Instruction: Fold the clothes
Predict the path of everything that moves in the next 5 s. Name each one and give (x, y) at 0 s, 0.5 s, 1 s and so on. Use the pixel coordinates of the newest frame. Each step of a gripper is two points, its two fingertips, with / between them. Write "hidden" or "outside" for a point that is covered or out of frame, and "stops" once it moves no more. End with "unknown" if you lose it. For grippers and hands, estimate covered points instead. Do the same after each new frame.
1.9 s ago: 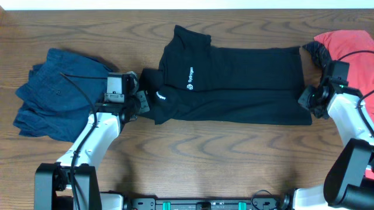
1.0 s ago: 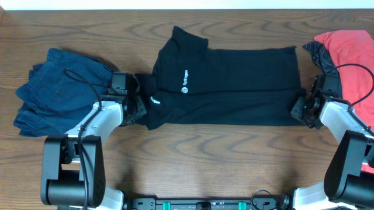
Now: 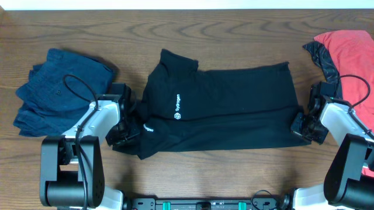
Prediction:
robot's left gripper: (124, 144)/(128, 142) (109, 135)/(133, 125) (128, 73)/(150, 66) (148, 44)/(168, 39) (157, 56)/(175, 52) (160, 58)/(175, 56) (164, 59)/(168, 59) (168, 59)/(168, 59) (168, 51)/(168, 51) (168, 52)/(168, 52) (156, 64)/(157, 64)
robot's right gripper: (302, 137)/(302, 137) (307, 113)/(325, 124) (303, 103)/(320, 112) (302, 103)/(319, 112) (303, 103)/(318, 111) (303, 103)/(318, 111) (304, 103)/(317, 110) (301, 78)/(316, 85) (279, 63)/(294, 66) (285, 65)/(285, 65) (297, 70)/(297, 70)

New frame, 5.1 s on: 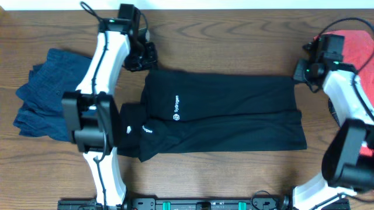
black T-shirt: (212, 113) (212, 123) (210, 126) (209, 129) (208, 131) (208, 131) (208, 131) (208, 131) (212, 130) (230, 126) (209, 130)
robot's left gripper: (153, 67)/(153, 67) (145, 92)/(146, 92) (138, 115)/(139, 115) (142, 138)/(143, 138) (141, 142)/(145, 142) (133, 139)/(155, 135) (135, 130)/(157, 126) (135, 130)/(157, 126) (135, 130)/(157, 126) (136, 127)/(157, 123) (136, 127)/(157, 123)
robot's right gripper: (303, 73)/(303, 73) (310, 94)/(310, 94) (311, 103)/(311, 103) (311, 107)/(311, 107) (307, 118)/(307, 119) (300, 123)/(314, 128) (297, 125)/(311, 130) (287, 128)/(304, 134) (295, 129)/(295, 129) (317, 107)/(317, 107) (272, 107)/(272, 107)

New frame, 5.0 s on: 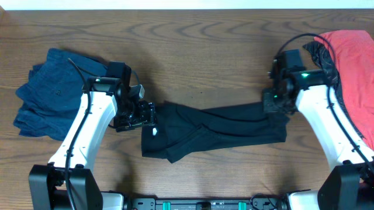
black T-shirt: (209, 130) (206, 130) (206, 130) (206, 130) (206, 129) (206, 129) (206, 129) (206, 129) (207, 129) (205, 127) (197, 124)
robot's left gripper: (136, 127)/(157, 123) (136, 127)/(157, 123) (136, 127)/(157, 123) (136, 127)/(157, 123) (136, 127)/(157, 123) (136, 127)/(157, 123) (133, 128)/(159, 123) (139, 134)/(164, 130) (146, 135)/(169, 131) (161, 133)/(182, 132) (166, 131)/(167, 131)
robot's right gripper: (272, 107)/(272, 107) (246, 115)/(249, 114) (234, 121)/(238, 120) (241, 124)/(244, 123) (250, 119)/(259, 117) (231, 143)/(238, 141) (230, 143)/(235, 141) (229, 125)/(256, 117) (238, 119)/(268, 117) (239, 119)/(269, 117) (246, 117)/(276, 116)

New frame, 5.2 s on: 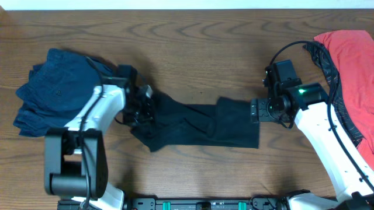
black T-shirt: (195, 122) (182, 110) (185, 103) (193, 104) (202, 108) (207, 111) (207, 111) (208, 112) (214, 115) (228, 120) (228, 121)
robot's left gripper: (154, 123)/(154, 123) (145, 99)/(145, 99) (156, 90)/(156, 90) (195, 92)/(195, 92) (210, 109)/(211, 109) (208, 105)/(217, 107) (156, 71)/(167, 69) (146, 79)/(157, 76) (146, 81)/(156, 78) (148, 82)/(158, 80) (149, 83)/(160, 81)
robot's right gripper: (254, 114)/(281, 114) (257, 118)/(258, 118) (238, 120)/(239, 119) (235, 119)/(236, 118) (235, 119)/(236, 118) (236, 120)/(236, 120) (247, 95)/(250, 95) (203, 101)/(211, 98) (222, 114)/(222, 114) (254, 122)/(259, 123) (243, 105)/(253, 107)

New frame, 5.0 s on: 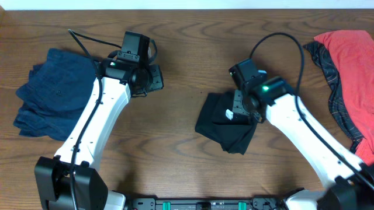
black T-shirt: (228, 121) (228, 121) (228, 121) (228, 121) (229, 121) (231, 121) (232, 122) (232, 123) (233, 124) (234, 119) (235, 113)
robot's left gripper: (149, 83)/(160, 81) (149, 83)/(160, 81) (149, 83)/(160, 81) (149, 83)/(160, 81) (149, 83)/(160, 81) (160, 84)/(170, 83) (163, 84)/(173, 83) (197, 90)/(207, 93) (210, 109)/(219, 113) (202, 121)/(211, 124) (187, 132)/(196, 133)
robot's right gripper: (243, 105)/(253, 107) (214, 116)/(222, 115) (209, 123)/(217, 121) (213, 127)/(213, 127) (247, 138)/(247, 138) (255, 146)/(255, 146) (244, 135)/(264, 144) (262, 119)/(265, 120) (258, 120)/(258, 120) (243, 131)/(243, 131) (239, 110)/(240, 110)

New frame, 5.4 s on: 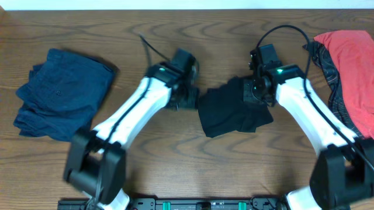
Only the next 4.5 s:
black T-shirt: (236, 108) (234, 106) (233, 104) (235, 102) (238, 100) (238, 100) (239, 101) (221, 89) (156, 65) (84, 56)
robot's left gripper: (182, 104)/(197, 105) (191, 82)/(206, 83) (193, 105)/(207, 106) (194, 116)/(200, 116) (190, 108)/(204, 110) (200, 74)/(221, 81) (216, 85)/(231, 89) (229, 94)/(230, 94) (144, 42)/(146, 42) (56, 49)/(57, 48)
robot's right gripper: (251, 96)/(252, 96) (247, 122)/(248, 122) (243, 127)/(244, 128) (255, 117)/(257, 118) (265, 100)/(270, 101) (270, 106)/(280, 107) (274, 117)/(285, 118) (272, 121)/(283, 122) stops

